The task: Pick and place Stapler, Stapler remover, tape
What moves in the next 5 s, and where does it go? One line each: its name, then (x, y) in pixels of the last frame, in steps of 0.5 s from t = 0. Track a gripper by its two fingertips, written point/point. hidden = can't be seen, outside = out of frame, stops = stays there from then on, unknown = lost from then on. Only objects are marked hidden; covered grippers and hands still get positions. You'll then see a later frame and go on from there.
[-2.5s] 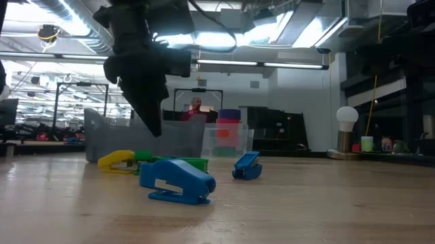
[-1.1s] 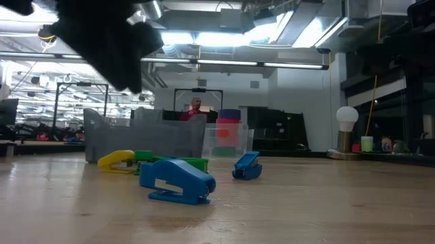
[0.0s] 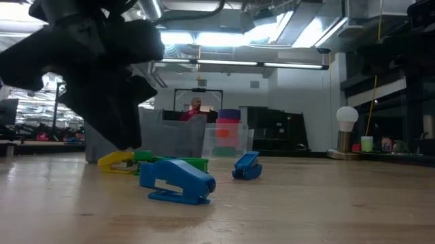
yellow stapler: (118, 161) (118, 161) (117, 161) (136, 136) (157, 114) (168, 116) (177, 120) (180, 133) (183, 153) stops
green stapler: (143, 163) (143, 163) (143, 163) (151, 159) (145, 165) stops
robot's left gripper: (137, 146)/(125, 147) (130, 168)/(118, 172) (126, 170)/(119, 171) (149, 143)/(143, 144) (163, 117)/(157, 117) (176, 109)/(173, 110) (187, 126)/(187, 128) (190, 132)/(190, 133) (187, 131)/(188, 133) (188, 114)/(189, 114) (194, 88)/(192, 87)

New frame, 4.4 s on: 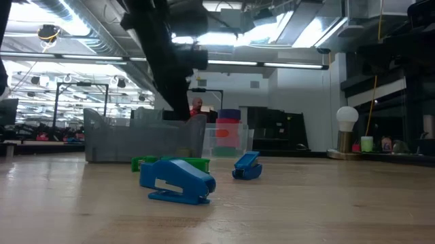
green stapler: (145, 165) (145, 165) (145, 165) (145, 165) (145, 165) (142, 165) (148, 160) (165, 141) (171, 104) (175, 94) (175, 113)
green stapler: (192, 167) (192, 167) (192, 167) (192, 167) (192, 167) (192, 167) (195, 167) (203, 167) stops
robot's left gripper: (187, 121)/(188, 122) (196, 91)/(195, 89) (183, 84)/(173, 82) (153, 128)/(134, 128) (153, 152)/(126, 156) (142, 170)/(111, 175) (139, 172)/(132, 173) (166, 147)/(161, 147) (166, 110)/(163, 111) (176, 89)/(177, 90) (170, 126)/(171, 126)

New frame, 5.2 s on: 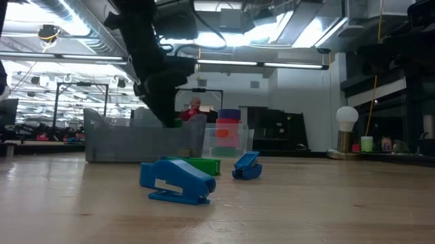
green stapler: (173, 123) (166, 145) (163, 154) (163, 154) (163, 154) hidden hidden hidden (162, 154) stops
blue stapler: (169, 163) (169, 163) (169, 163) (169, 163) (169, 163) (169, 163) (169, 163) (170, 159) (187, 141) (193, 115) (199, 89)
green stapler: (178, 165) (178, 165) (178, 165) (178, 165) (178, 165) (178, 165) (187, 166) stops
green stapler: (203, 167) (203, 167) (203, 167) (203, 167) (203, 167) (204, 167) (215, 167) stops
robot's left gripper: (169, 127)/(172, 128) (170, 126)/(174, 126) (205, 104)/(206, 98) (221, 80)/(214, 76) (201, 114)/(192, 113) (181, 155)/(170, 157) (172, 165)/(163, 168) (160, 168)/(156, 169) (187, 142)/(184, 143) (208, 98)/(206, 99) (206, 83)/(205, 83)

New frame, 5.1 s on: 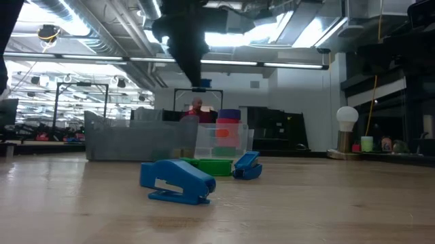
blue stapler: (200, 83) (194, 90) (177, 117) (178, 131) (181, 153) stops
robot's left gripper: (198, 86)/(197, 86) (180, 91)/(178, 91) (173, 118)/(172, 118) (179, 132)/(178, 132) (179, 132)/(179, 132) (183, 115)/(182, 114) (220, 80)/(214, 77) (221, 87)/(210, 86) (218, 122)/(206, 122) (208, 136)/(193, 135) (195, 148)/(177, 149)

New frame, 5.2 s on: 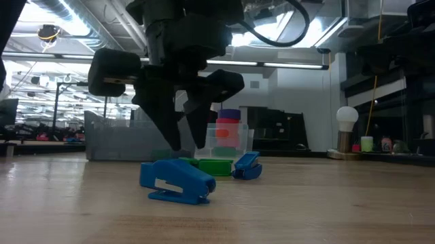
green stapler: (187, 166) (187, 166) (191, 166) (194, 149) (194, 106) (191, 74) (174, 89) (160, 106) (159, 129) (158, 152) (158, 152)
green stapler: (215, 167) (215, 167) (219, 167) (226, 167) stops
robot's left gripper: (198, 147)/(177, 149) (203, 169)/(173, 175) (191, 174)/(183, 176) (196, 147)/(192, 148) (193, 117)/(191, 119) (192, 68)/(192, 69) (184, 71)/(185, 71) (153, 113)/(153, 114) (147, 136)/(148, 137) (161, 132)/(164, 132) (179, 125)/(183, 121)

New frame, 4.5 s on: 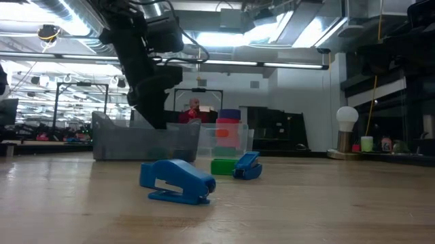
green stapler: (227, 167) (227, 167) (227, 167) (227, 167) (227, 167) (227, 167) (227, 167) (226, 168) (223, 168) (218, 157) (219, 117)
robot's left gripper: (161, 132)/(164, 132) (179, 125)/(183, 121) (210, 91)/(207, 86) (210, 78)/(204, 73) (213, 77)/(207, 71) (233, 109)/(225, 109) (238, 146)/(226, 148) (234, 170)/(223, 176) (222, 174)/(218, 175) (223, 167)/(220, 168) (224, 126)/(222, 127)

